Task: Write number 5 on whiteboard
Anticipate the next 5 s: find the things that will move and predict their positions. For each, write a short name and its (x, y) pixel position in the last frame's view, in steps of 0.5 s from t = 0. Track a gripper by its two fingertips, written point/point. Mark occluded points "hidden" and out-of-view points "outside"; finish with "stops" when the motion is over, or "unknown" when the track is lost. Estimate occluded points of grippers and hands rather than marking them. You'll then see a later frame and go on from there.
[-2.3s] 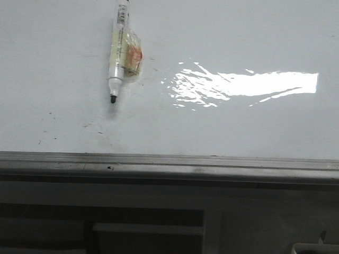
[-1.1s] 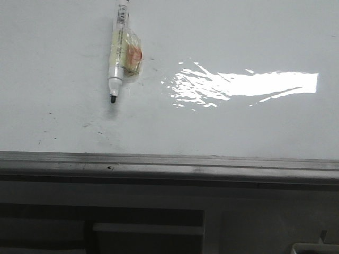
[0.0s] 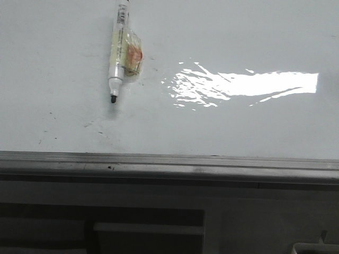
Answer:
white marker with taped red magnet: (120, 50) (123, 50) (126, 49) (130, 36) (159, 11) (175, 6) (175, 16) (176, 28) (184, 31) (219, 26) (240, 24)
left gripper: outside outside outside (123, 74)/(112, 61) (142, 59)/(129, 43) (151, 57)/(137, 37) (149, 68)/(135, 44) (147, 80)/(133, 53) outside outside outside
right gripper: outside outside outside outside outside (162, 24)/(156, 3) (148, 15)/(147, 1) (162, 25)/(156, 4) (172, 28)/(165, 7) (209, 23)/(204, 7) (231, 23)/(226, 9)

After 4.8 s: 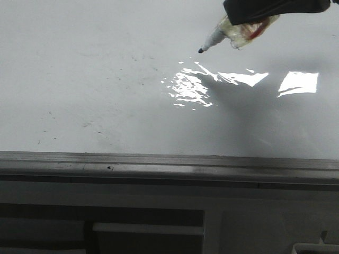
white marker with taped red magnet: (240, 23) (241, 26) (247, 55) (271, 60) (233, 123) (236, 7) (237, 26) (244, 39) (270, 27) (271, 8) (212, 49)
right gripper: (232, 21)/(227, 6) (229, 28)/(225, 13) (237, 55)/(231, 41) (264, 59)/(257, 44) (222, 124)/(214, 109) (228, 6)/(224, 0) (229, 25)/(224, 14) (235, 38)/(230, 23) (260, 32)/(254, 17) outside (190, 61)/(171, 29)

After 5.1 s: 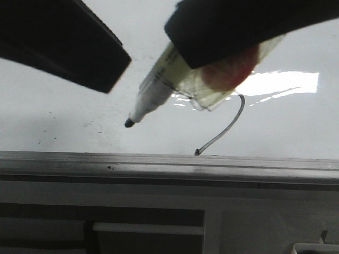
white marker with taped red magnet: (200, 57) (195, 46) (191, 50) (185, 53) (169, 55) (154, 56) (143, 60) (137, 66) (137, 75) stops
left gripper: (120, 76)/(118, 49) (172, 72)/(163, 45) (176, 92)/(162, 66) (177, 107)/(161, 82) (168, 101)/(155, 80) (159, 95)/(150, 78) (154, 94)/(144, 80) (153, 97)/(140, 86) (158, 101)/(143, 89) outside outside
right gripper: (190, 61)/(171, 29) (181, 45)/(162, 13) (170, 40)/(156, 12) (162, 36)/(151, 11) outside outside outside outside outside outside outside

